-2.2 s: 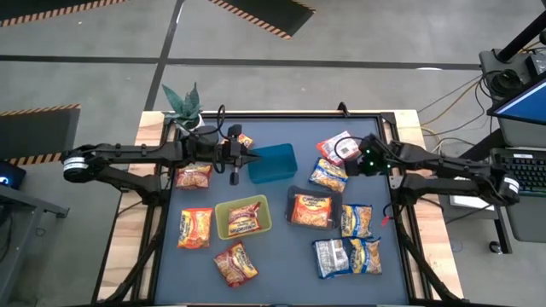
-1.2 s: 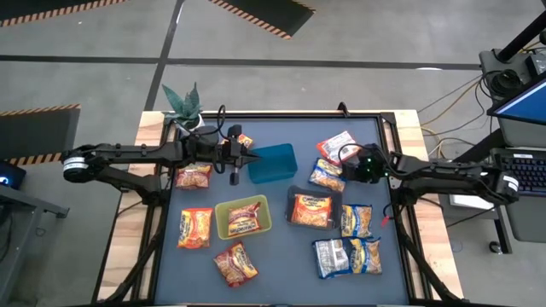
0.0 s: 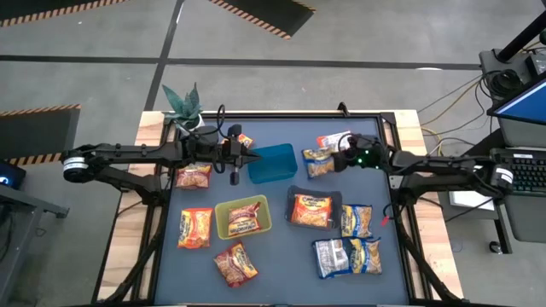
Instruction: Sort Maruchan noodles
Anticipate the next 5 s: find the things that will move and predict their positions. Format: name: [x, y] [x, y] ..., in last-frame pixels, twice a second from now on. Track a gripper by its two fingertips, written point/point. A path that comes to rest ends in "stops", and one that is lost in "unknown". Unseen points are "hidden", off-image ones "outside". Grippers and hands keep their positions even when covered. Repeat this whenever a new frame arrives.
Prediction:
blue noodle packet: [320, 162] [318, 151] [314, 158] [314, 159] [314, 159] [314, 159] [317, 157] [310, 151] [294, 150] [276, 149] [276, 150]
robot's left gripper: [262, 157]/[262, 157] [263, 157]/[263, 157] [280, 149]/[281, 154] [301, 139]/[302, 152] [314, 143]/[315, 155] [314, 147]/[314, 155] [315, 150]/[315, 151] [305, 143]/[305, 144] [270, 142]/[270, 142] [265, 144]/[265, 144] [266, 144]/[266, 144]
robot's right gripper: [331, 153]/[331, 153] [326, 144]/[326, 144] [320, 153]/[320, 153] [320, 154]/[320, 154] [320, 155]/[320, 155] [320, 155]/[320, 155] [320, 154]/[323, 150] [325, 135]/[329, 128] [314, 142]/[318, 134] [293, 157]/[295, 148] [281, 157]/[282, 147]

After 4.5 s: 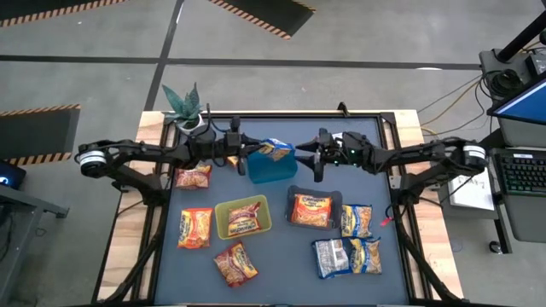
blue noodle packet: [276, 149] [276, 150] [276, 150] [276, 150] [280, 148] [284, 146] [286, 145] [285, 148] stops
robot's left gripper: [265, 144]/[265, 144] [266, 144]/[266, 144] [266, 143]/[266, 144] [258, 131]/[260, 142] [239, 120]/[245, 133] [246, 130]/[250, 143] [246, 131]/[250, 144] stops
robot's right gripper: [293, 157]/[295, 148] [281, 157]/[282, 147] [279, 153]/[280, 150] [280, 150]/[280, 149] [283, 145]/[284, 144] [289, 145]/[291, 144] [286, 152]/[287, 151] stops

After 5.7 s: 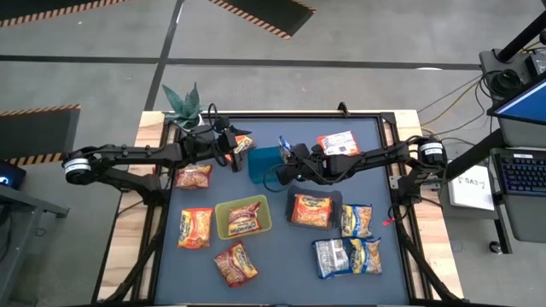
robot's left gripper: [251, 134]/[255, 146] [252, 134]/[255, 146] [252, 134]/[255, 146] [251, 134]/[255, 146] [251, 134]/[255, 147] [251, 135]/[255, 148] [232, 143]/[238, 154] [234, 154]/[236, 166] [234, 154]/[236, 165] [232, 156]/[232, 156] [235, 150]/[235, 150]
robot's right gripper: [287, 158]/[289, 156] [286, 158]/[291, 155] [287, 157]/[292, 154] [288, 157]/[293, 153] [289, 154]/[294, 151] [304, 152]/[309, 148] [318, 139]/[323, 135] [319, 134]/[325, 130] [321, 137]/[327, 133] [317, 136]/[323, 132] [276, 148]/[279, 142]

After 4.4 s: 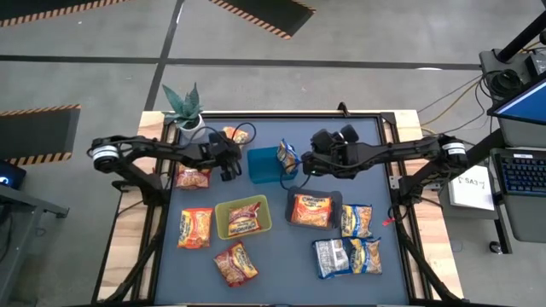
orange noodle packet: [232, 143] [233, 147] [234, 153] [236, 156] [234, 161] [233, 164] [234, 164] [234, 164] [234, 163] [234, 162] [236, 155]
robot's left gripper: [232, 155]/[233, 158] [234, 152]/[234, 152] [235, 148]/[235, 148] [235, 149]/[235, 149] [233, 151]/[233, 151] [229, 163]/[229, 163] [226, 166]/[226, 166] [226, 180]/[226, 180] [230, 176]/[230, 176] [231, 174]/[231, 174] [227, 164]/[227, 164]
robot's right gripper: [319, 137]/[325, 133] [285, 145]/[290, 139] [258, 155]/[260, 149] [248, 149]/[250, 143] [242, 158]/[244, 145] [235, 152]/[241, 143] [232, 153]/[238, 145] [233, 157]/[239, 149] [232, 158]/[237, 151] [232, 157]/[234, 154] [230, 150]/[231, 148]

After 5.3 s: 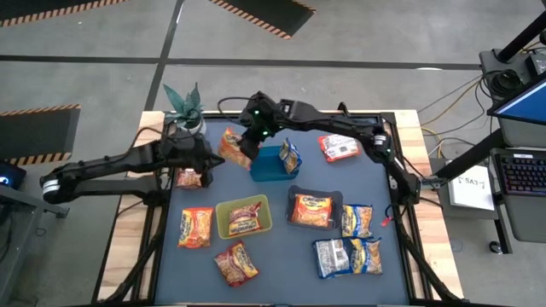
orange noodle packet: [238, 148] [266, 173] [299, 197] [325, 196] [317, 198] [313, 203] [313, 205] [308, 206] [301, 206] [295, 206] [293, 206]
robot's left gripper: [224, 161]/[224, 161] [227, 159]/[227, 159] [229, 158]/[229, 158] [231, 155]/[231, 155] [233, 155]/[233, 155] [234, 156]/[234, 156] [234, 156]/[234, 156] [234, 156]/[234, 156] [235, 154]/[235, 154] stops
robot's right gripper: [238, 143]/[240, 140] [265, 170]/[266, 166] [302, 198]/[302, 195] [330, 187]/[332, 185] [319, 193]/[320, 190] [312, 194]/[311, 190] [315, 200]/[312, 198] [306, 205]/[303, 204] [301, 208]/[297, 207] [296, 208]/[290, 206] [300, 197]/[294, 192]

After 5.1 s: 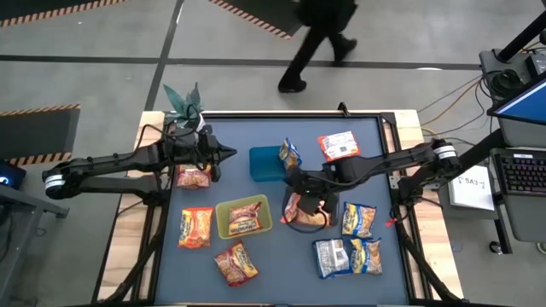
robot's left gripper: [236, 152]/[236, 152] [237, 152]/[237, 152] [238, 153]/[238, 153] [238, 153]/[238, 153] [238, 153]/[238, 153] [238, 153]/[238, 153] [238, 153]/[238, 153] [238, 153]/[238, 153] [238, 152]/[238, 152] [217, 156]/[217, 156] [214, 179]/[214, 179]
robot's right gripper: [299, 196]/[294, 192] [294, 195]/[294, 195] [291, 195]/[291, 195] [292, 193]/[292, 193] [293, 190]/[293, 190] [298, 189]/[298, 188] [299, 179]/[299, 179] [312, 164]/[312, 164] [319, 157]/[319, 157] [340, 135]/[340, 135] [339, 137]/[339, 137]

